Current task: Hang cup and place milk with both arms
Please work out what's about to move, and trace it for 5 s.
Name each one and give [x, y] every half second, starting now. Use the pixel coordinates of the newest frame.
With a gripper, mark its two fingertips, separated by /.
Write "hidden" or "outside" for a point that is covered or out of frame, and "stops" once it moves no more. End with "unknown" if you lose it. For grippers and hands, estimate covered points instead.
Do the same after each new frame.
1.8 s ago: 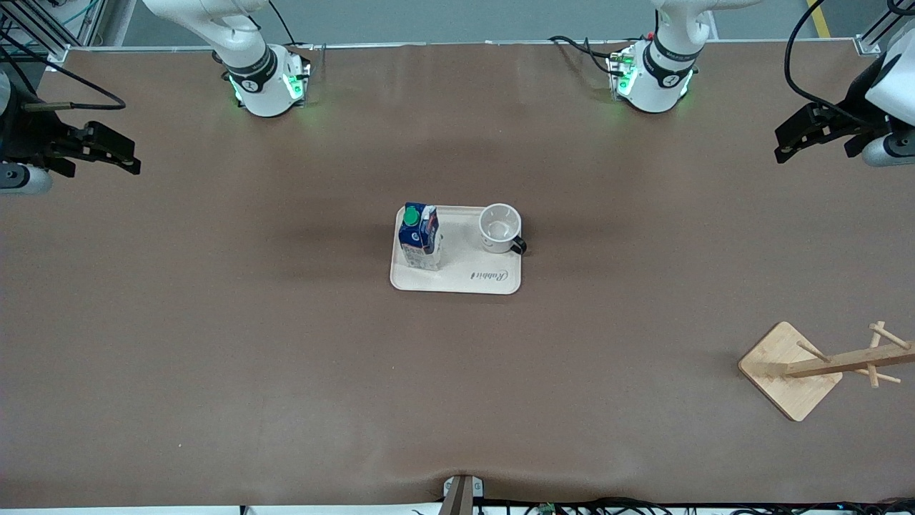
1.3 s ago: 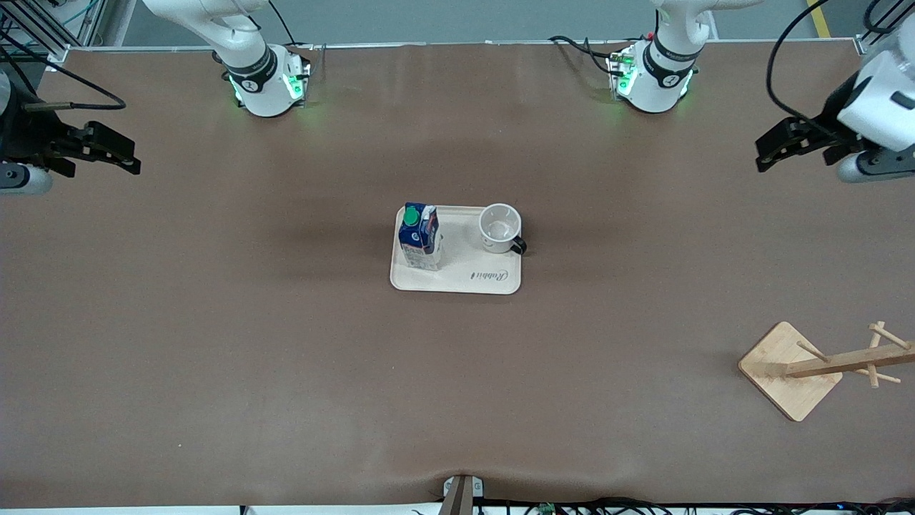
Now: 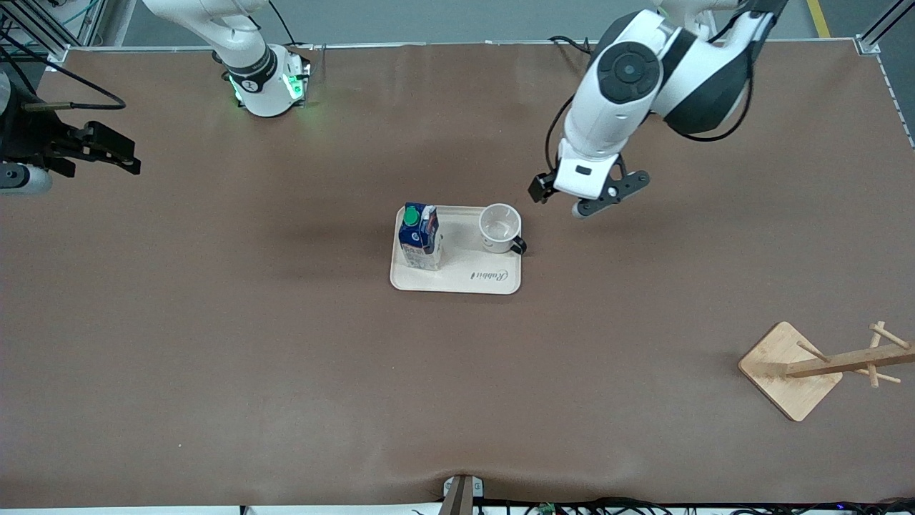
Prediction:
white smiley mug: [500, 229] [500, 229] [500, 229] [499, 230] [494, 235] [524, 239] [567, 243] [635, 246] [724, 252] [800, 256] [841, 272]
robot's left gripper: [543, 198]/[583, 178] [511, 205]/[543, 182] [500, 221]/[522, 200] [497, 222]/[513, 204] [502, 219]/[503, 217] [508, 223]/[510, 221] [567, 229]/[570, 227] [658, 234]/[661, 233] [752, 246]/[755, 245] [835, 253]/[840, 253] [874, 279]/[878, 279]
robot's right gripper: [79, 172]/[137, 168] [80, 172]/[138, 168] [82, 174]/[139, 170] [95, 184]/[151, 180] [138, 210]/[192, 203] [188, 242]/[237, 237] [268, 247]/[313, 248] [381, 221]/[425, 229] [392, 217]/[436, 224] [398, 215]/[441, 222] [410, 219]/[439, 223]

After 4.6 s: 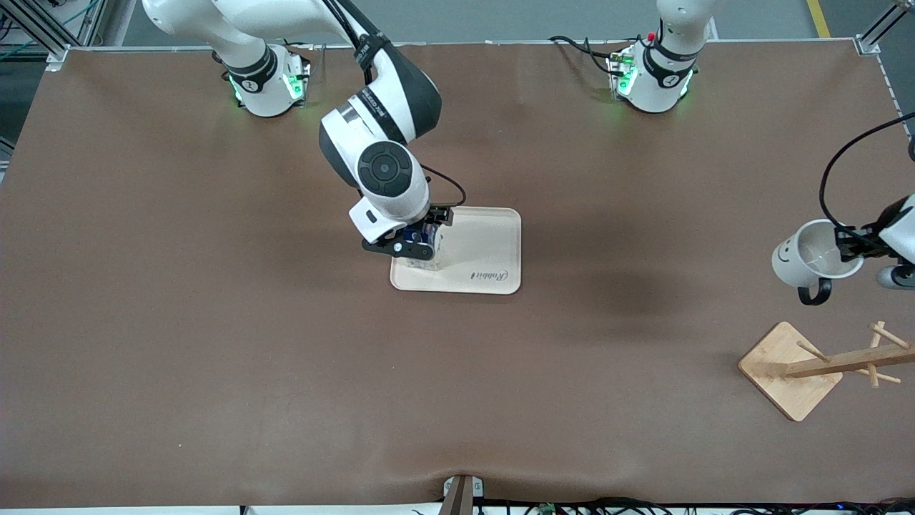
white smiley mug: [815, 256] [847, 276] [861, 287] [875, 298] [862, 343] [854, 346] [852, 344] stops
blue and white milk carton: [419, 236] [418, 236] [359, 237] [264, 241] [225, 248] [219, 248] stops
robot's left gripper: [845, 257]/[850, 258] [879, 282]/[884, 282] [901, 294]/[905, 294] outside [902, 313]/outside [868, 295]/outside [850, 255]/[911, 250] [852, 237]/[914, 231] [870, 221]/outside [852, 205]/[913, 198] [825, 183]/[886, 177]
robot's right gripper: [399, 214]/[441, 220] [415, 219]/[438, 222] [362, 220]/[385, 225] [236, 214]/[260, 219] [200, 240]/[222, 241] [191, 236]/[212, 236] [194, 234]/[216, 235] [185, 232]/[225, 234] [145, 243]/[191, 243] [75, 200]/[130, 199] [71, 138]/[127, 137]

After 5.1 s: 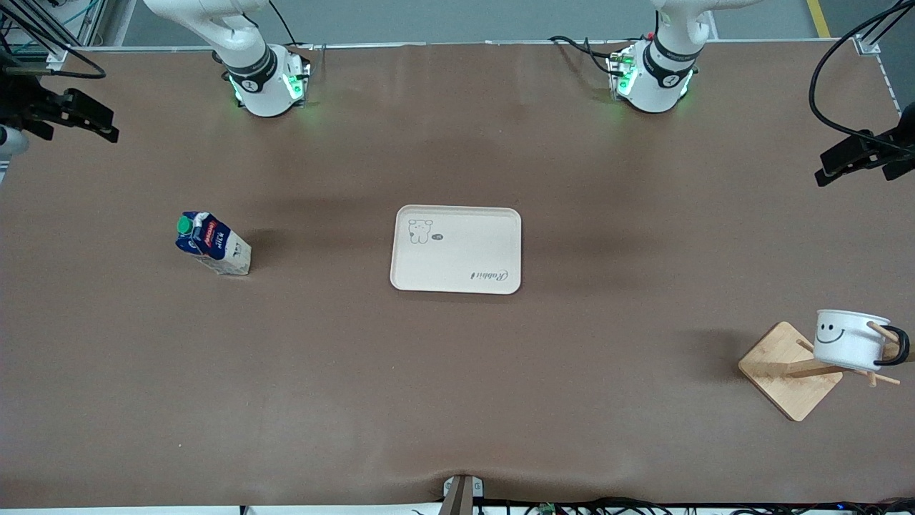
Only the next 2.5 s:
robot's left gripper: [819, 181]/[881, 175] [796, 169]/[857, 165] [787, 163]/[849, 161] [790, 164]/[852, 161] [791, 166]/[854, 164] [787, 170]/[849, 168]

